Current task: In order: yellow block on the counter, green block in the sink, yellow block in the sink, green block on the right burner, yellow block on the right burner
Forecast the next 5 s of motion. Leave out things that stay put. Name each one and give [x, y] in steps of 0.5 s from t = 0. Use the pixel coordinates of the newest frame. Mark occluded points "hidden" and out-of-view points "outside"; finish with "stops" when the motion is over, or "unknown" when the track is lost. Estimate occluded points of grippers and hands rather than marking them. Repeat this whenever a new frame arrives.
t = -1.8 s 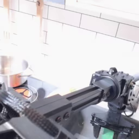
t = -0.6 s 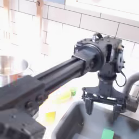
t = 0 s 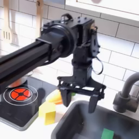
gripper: [80, 102] [59, 108] [57, 104] [70, 100] [72, 100] [67, 103] [54, 100] [52, 103] [52, 107] [52, 110] [50, 111]

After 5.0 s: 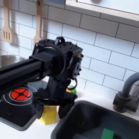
yellow block: [48, 113] [48, 111] [49, 111] [50, 111] [57, 109] [74, 112] [83, 117] [86, 123] [89, 130] [88, 135] [86, 135]
gripper: [50, 111] [50, 111] [50, 111] [51, 110] [55, 108] [75, 111] [84, 117] [86, 123] [89, 130] [88, 136] [86, 137]

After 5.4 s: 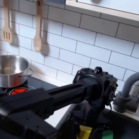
gripper: [84, 132] [84, 133] [86, 125] [90, 119] [99, 122] [105, 127] [108, 133] [111, 133] [111, 133] outside outside

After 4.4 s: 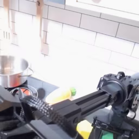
green block: [107, 137] [107, 138] [105, 132] [99, 117] [83, 104] [56, 105] [40, 106] [30, 100] [27, 97] [28, 96] [31, 95]
gripper: [108, 138] outside outside [104, 114] [82, 102] [56, 103] [39, 106] [29, 98] [26, 96] [27, 99] [41, 86]

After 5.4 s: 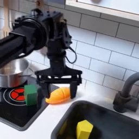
yellow block: [84, 131] [84, 131] [84, 131] [84, 131] [84, 131] [84, 131] [84, 131] [85, 131] [85, 131] [84, 125] [84, 118]
gripper: [61, 91] [83, 113] [98, 122] [101, 123] [92, 120] [86, 124] [82, 131] [83, 134] [85, 132] [84, 132] [84, 120]

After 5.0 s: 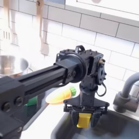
yellow block: [84, 118] [76, 115] [58, 119] [51, 119] [39, 110] [30, 108] [22, 106] [17, 101] [16, 97] [15, 95] [13, 95]
green block: [31, 95] [31, 95] [31, 95] [31, 95] [31, 95] hidden hidden [32, 95] [33, 95] [34, 95] [36, 95]
gripper: [84, 120] [79, 115] [59, 118] [52, 122] [39, 112] [30, 107] [22, 107] [15, 101] [16, 97] [14, 97] [18, 95]

